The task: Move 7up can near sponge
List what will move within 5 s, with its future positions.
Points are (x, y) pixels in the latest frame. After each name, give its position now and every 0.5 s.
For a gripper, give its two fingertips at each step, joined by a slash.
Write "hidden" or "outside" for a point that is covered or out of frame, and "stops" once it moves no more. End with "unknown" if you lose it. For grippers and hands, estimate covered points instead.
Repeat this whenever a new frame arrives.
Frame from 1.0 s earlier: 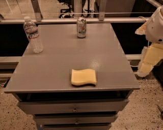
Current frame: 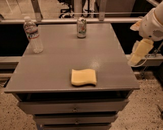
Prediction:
7up can: (81, 28) (81, 28) (81, 28) (81, 28) (81, 28) (81, 28) (81, 28) (81, 28) (81, 28) (82, 26) (87, 27)
robot gripper: (130, 64)/(131, 28) (113, 50)/(121, 23) (99, 41)/(111, 19) (96, 39)/(109, 18) (91, 37)/(103, 17) (84, 33)/(97, 15) (78, 31)/(91, 16) (76, 30)/(88, 18) (75, 28)/(82, 21) (77, 26)/(81, 20) (82, 27)/(86, 21)

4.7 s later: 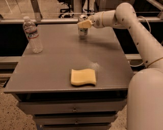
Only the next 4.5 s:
7up can: (83, 25) (89, 28) (91, 32) (92, 35) (91, 41) (90, 49) (90, 56) (90, 58) stops
robot gripper: (78, 25)/(82, 19) (84, 28)/(88, 22) (86, 32)/(90, 24) (87, 35)/(90, 27) (86, 42)/(90, 32) (86, 51)/(89, 39) (86, 59)/(88, 46) (86, 63)/(87, 47) (91, 67)/(89, 43) (96, 69)/(92, 39)

